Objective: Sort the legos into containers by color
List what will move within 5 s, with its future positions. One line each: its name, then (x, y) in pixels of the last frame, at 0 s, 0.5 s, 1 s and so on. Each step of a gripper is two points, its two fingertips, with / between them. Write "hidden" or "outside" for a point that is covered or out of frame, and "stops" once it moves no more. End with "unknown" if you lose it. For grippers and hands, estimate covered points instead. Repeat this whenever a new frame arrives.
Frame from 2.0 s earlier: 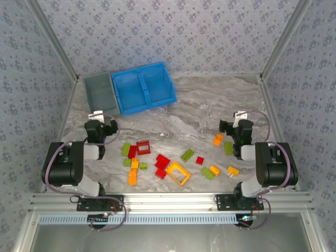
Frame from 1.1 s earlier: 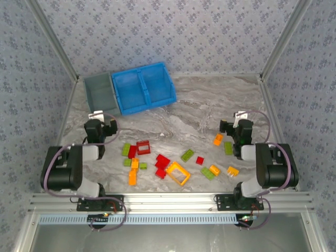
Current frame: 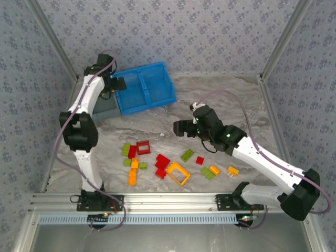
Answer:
gray plastic bin: (102, 96) (102, 96) (123, 98) (137, 102) (142, 104) (144, 105) (146, 105) (145, 105) stops
blue two-compartment bin: (144, 88) (144, 88) (167, 98) (183, 103) (188, 104) (190, 104) (192, 104) (191, 104) (192, 104) (194, 104) (191, 104)
robot's left gripper: (104, 93)/(121, 88) (111, 95)/(119, 94) (132, 100)/(134, 100) (152, 106)/(154, 106) (158, 107)/(161, 107) (158, 107)/(165, 106) (150, 105)/(163, 103) (141, 111)/(146, 110) (141, 112)/(145, 110) (138, 118)/(140, 117) (143, 113)/(145, 113)
robot's right gripper: (177, 125)/(195, 123) (177, 128)/(194, 126) (180, 127)/(197, 125) (187, 128)/(204, 126) (189, 128)/(207, 127) (189, 128)/(207, 127) (194, 128)/(212, 129) (195, 124)/(213, 126) (187, 103)/(199, 104) (192, 110)/(197, 110) (188, 110)/(193, 110)

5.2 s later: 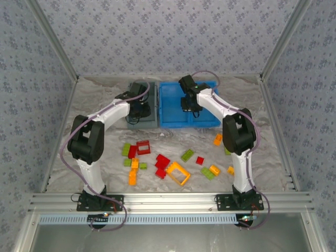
red window-frame lego: (143, 148) (143, 148) (143, 148) (143, 148) (143, 147) (143, 147) (145, 139) (147, 130) (147, 119) (148, 109) (148, 103)
robot's left gripper: (144, 114)/(146, 113) (142, 111)/(146, 110) (132, 118)/(140, 116) (133, 151)/(136, 150) (135, 145)/(138, 144) (135, 144)/(138, 143) (140, 142)/(141, 142) (140, 118)/(140, 118) (137, 93)/(137, 93) (142, 98)/(143, 98) (134, 97)/(142, 95)
robot's right gripper: (187, 109)/(191, 109) (184, 107)/(193, 107) (186, 97)/(199, 97) (170, 152)/(181, 147) (164, 155)/(175, 150) (164, 154)/(175, 150) (160, 153)/(171, 148) (163, 144)/(175, 139) (151, 122)/(165, 117) (153, 120)/(168, 116) (173, 145)/(186, 141)

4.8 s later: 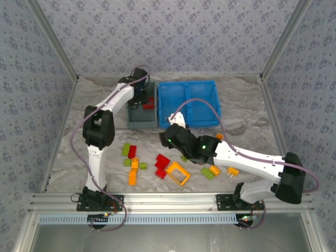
orange door-frame lego: (178, 173) (178, 173) (179, 172) (177, 146) (172, 107) (171, 102) stops
robot's left gripper: (136, 102)/(143, 101) (142, 115)/(153, 114) (136, 164)/(146, 164) (138, 150)/(150, 149) (147, 121)/(161, 120) (148, 119)/(162, 118) (157, 119)/(172, 120) (156, 138)/(170, 141) (175, 155)/(188, 160) stops
robot's right gripper: (164, 132)/(178, 128) (181, 164)/(191, 160) (181, 170)/(185, 168) (186, 145)/(186, 145) (178, 103)/(178, 103) (174, 102)/(175, 102) (172, 99)/(178, 100) (202, 102)/(213, 104) (222, 150)/(235, 156) (225, 151)/(236, 155) (225, 148)/(231, 150)

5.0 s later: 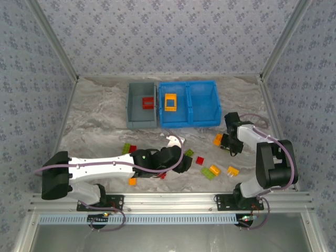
green rectangular lego: (227, 146) hidden (209, 114) (206, 115) hidden (206, 116) stops
robot's left gripper: (175, 153)/(188, 159) (172, 152)/(185, 156) (164, 138)/(179, 141) (145, 137)/(160, 138) (129, 152)/(141, 150) (135, 153)/(149, 149) (125, 153)/(138, 150) (127, 156)/(139, 154) (133, 156)/(143, 155) (134, 155)/(142, 154) (139, 140)/(144, 139)
robot's right gripper: (225, 148)/(231, 150) (226, 139)/(231, 141) (206, 115)/(211, 116) (202, 111)/(212, 113) (185, 144)/(196, 142) (183, 156)/(194, 153) (178, 157)/(190, 154) (178, 157)/(189, 154) (177, 156)/(188, 153) (173, 156)/(185, 152) (161, 150)/(172, 145)

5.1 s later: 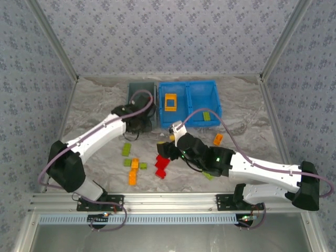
robot's left gripper: (140, 128)/(146, 128) (136, 104)/(141, 103) (135, 101)/(143, 101) (136, 93)/(144, 92) (159, 133)/(170, 136) (163, 151)/(176, 156) (154, 146)/(168, 150) (137, 141)/(151, 142) (136, 141)/(151, 142) (134, 142)/(149, 143) (125, 143)/(140, 142)
robot's right gripper: (159, 143)/(171, 138) (151, 124)/(164, 120) (146, 121)/(159, 116) (165, 122)/(179, 119) (212, 135)/(227, 139) (215, 138)/(224, 142) (206, 136)/(211, 137) (174, 115)/(180, 115) (176, 106)/(182, 105) (171, 102)/(180, 101) (175, 106)/(186, 105)

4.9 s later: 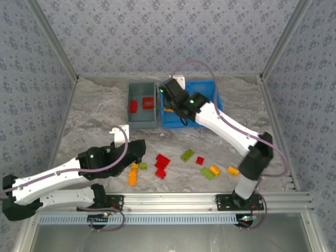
robot's left gripper: (126, 142)/(140, 141) (125, 149)/(138, 149) (102, 154)/(114, 149) (93, 156)/(105, 150) (94, 155)/(106, 150) (123, 146)/(136, 144) (154, 143)/(166, 143) (155, 145)/(168, 146) (152, 156)/(166, 154) (153, 160)/(166, 154) (155, 162)/(165, 157)
robot's right gripper: (170, 97)/(181, 97) (179, 144)/(190, 142) (133, 149)/(147, 146) (121, 150)/(134, 147) (127, 147)/(130, 146) (165, 114)/(170, 114) (204, 114)/(208, 115) (199, 114)/(207, 116) (194, 104)/(207, 104) (194, 138)/(208, 137) (195, 138)/(209, 138)

